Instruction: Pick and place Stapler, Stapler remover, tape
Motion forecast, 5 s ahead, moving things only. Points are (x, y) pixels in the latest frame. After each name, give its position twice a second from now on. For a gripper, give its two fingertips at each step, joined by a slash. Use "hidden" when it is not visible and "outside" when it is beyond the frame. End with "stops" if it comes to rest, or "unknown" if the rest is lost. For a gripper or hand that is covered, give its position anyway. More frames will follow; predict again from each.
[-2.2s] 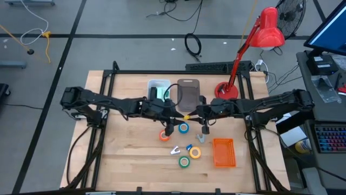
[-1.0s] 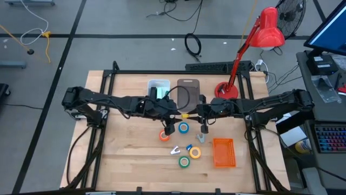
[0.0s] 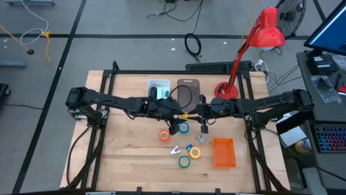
robot's left gripper: (185, 114)/(187, 120) (185, 116)/(186, 119) (185, 117)/(186, 119) (177, 116)/(177, 119) (165, 91)/(167, 93) (165, 91)/(167, 92) (164, 90)/(166, 90) (164, 88)/(166, 89) (164, 86)/(166, 87) (163, 86)/(167, 87) (168, 83)/(171, 85)
robot's right gripper: (187, 117)/(187, 114) (187, 117)/(187, 115) (187, 118)/(187, 114) (188, 116)/(188, 111) (192, 116)/(193, 111) stops

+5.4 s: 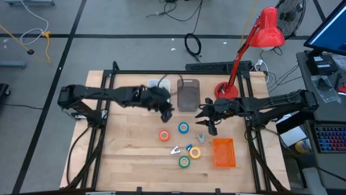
robot's left gripper: (173, 105)/(175, 109) (173, 127)/(174, 131) (173, 131)/(174, 135) (160, 131)/(161, 134) (158, 130)/(158, 134) (158, 130)/(158, 134) (158, 130)/(158, 134) (158, 130)/(158, 133) (158, 129)/(158, 133) (158, 128)/(158, 131) (158, 125)/(159, 129)
robot's right gripper: (196, 123)/(195, 118) (197, 130)/(196, 125) (193, 141)/(191, 137) (187, 143)/(186, 139) (190, 146)/(188, 142) (191, 146)/(189, 142) (191, 146)/(189, 142) (190, 143)/(188, 139) stops

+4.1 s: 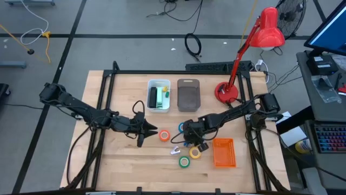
small blue stapler: (187, 144) (187, 144) (187, 144) (187, 144) (187, 144) (187, 144) (187, 144) (185, 140) (178, 127) (173, 118) (172, 116)
robot's left gripper: (158, 129)/(158, 133) (158, 127)/(159, 131) (158, 125)/(159, 129) (158, 125)/(159, 129) (158, 125)/(159, 129) (158, 125)/(159, 129) (158, 125)/(159, 129) (160, 125)/(160, 128) (161, 123)/(161, 126) (161, 120)/(161, 122) (163, 113)/(164, 115)
robot's right gripper: (191, 143)/(189, 139) (190, 143)/(187, 138) (189, 143)/(187, 140) (190, 146)/(187, 142) (189, 145)/(187, 141) (189, 144)/(188, 142) (189, 143)/(188, 141) (187, 142)/(187, 140) (180, 128)/(179, 126) (174, 117)/(174, 115) (173, 116)/(173, 114)

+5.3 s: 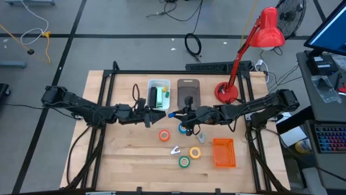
small blue stapler: (172, 115) (174, 113) (175, 112) (176, 112) (176, 112) (176, 111) (176, 111) (176, 111) (176, 110) (172, 105) hidden
robot's left gripper: (165, 112)/(166, 115) (171, 111)/(172, 113) (173, 109)/(175, 112) (173, 110)/(175, 112) (173, 110)/(175, 112) (175, 110)/(177, 111) (176, 110)/(178, 111) (176, 110)/(177, 111) (176, 110)/(177, 110) (174, 108)/(175, 108) (164, 94)/(166, 95)
robot's right gripper: (173, 115)/(173, 113) (176, 112)/(176, 111) (177, 112)/(177, 110) (178, 112)/(178, 110) (177, 110)/(177, 109) (177, 111)/(177, 109) (177, 111)/(177, 109) (177, 111)/(177, 109) (177, 112)/(177, 108) (179, 110)/(180, 103) (191, 106)/(192, 99)

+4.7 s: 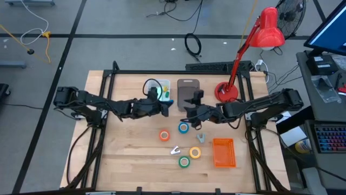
robot's left gripper: (171, 102)/(173, 102) (163, 95)/(165, 96) (165, 96)/(167, 97) (162, 95)/(165, 96) (164, 98)/(167, 99) (165, 99)/(167, 100) (165, 100)/(168, 100) (162, 97)/(167, 98) (164, 104)/(168, 108) (164, 114)/(168, 118) (162, 120)/(164, 124)
robot's right gripper: (185, 106)/(185, 100) (194, 106)/(195, 100) (194, 106)/(196, 100) (194, 106)/(196, 100) (194, 106)/(196, 100) (194, 106)/(196, 100) (194, 106)/(195, 100) (193, 105)/(194, 100) (196, 112)/(197, 106) (197, 129)/(197, 122) (193, 131)/(192, 125)

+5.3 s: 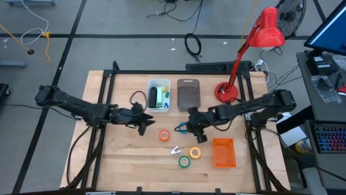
blue tape roll: (183, 128) (183, 128) (183, 126) (183, 124) (183, 103) (185, 90) (189, 97) (190, 100) (191, 101) stops
robot's left gripper: (154, 118)/(156, 122) (144, 115)/(145, 120) stops
robot's right gripper: (188, 132)/(187, 126) (186, 134)/(184, 129) (187, 133)/(186, 129) (187, 131)/(186, 130) (181, 100)/(181, 98) (182, 96)/(182, 95) (187, 101)/(187, 100) (189, 102)/(189, 101) (191, 104)/(191, 102) (191, 104)/(191, 102) (190, 103)/(190, 99)

